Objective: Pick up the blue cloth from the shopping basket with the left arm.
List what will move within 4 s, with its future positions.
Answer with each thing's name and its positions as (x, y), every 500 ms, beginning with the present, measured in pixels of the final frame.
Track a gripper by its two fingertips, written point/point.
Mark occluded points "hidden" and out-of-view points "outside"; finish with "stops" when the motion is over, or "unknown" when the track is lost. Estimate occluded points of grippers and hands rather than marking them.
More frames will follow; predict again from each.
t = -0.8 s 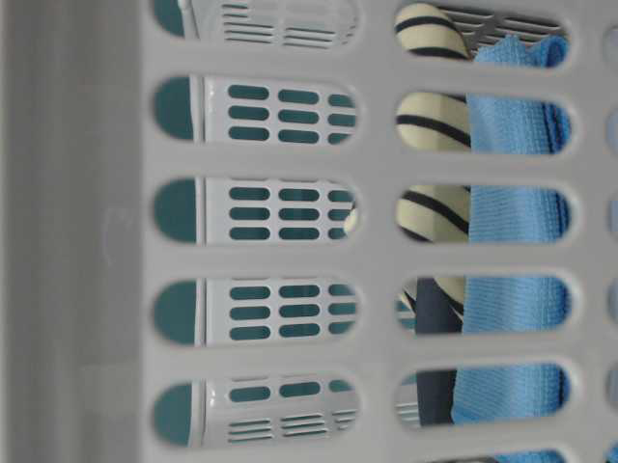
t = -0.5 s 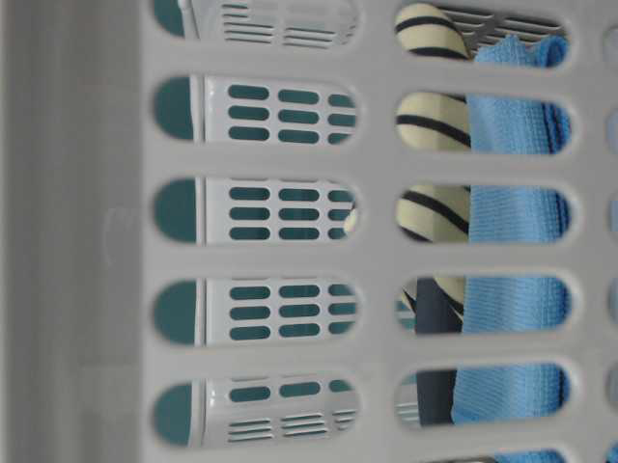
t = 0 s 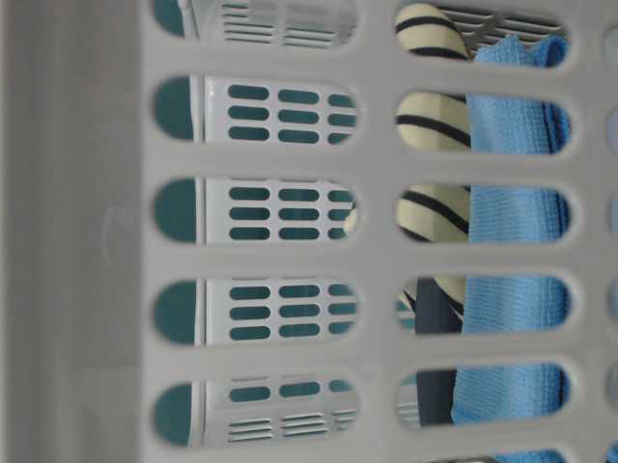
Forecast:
robot gripper: outside (206, 316)/(183, 361) (368, 288)/(347, 358) (532, 259)/(512, 356) (558, 245)/(554, 268) outside outside outside outside

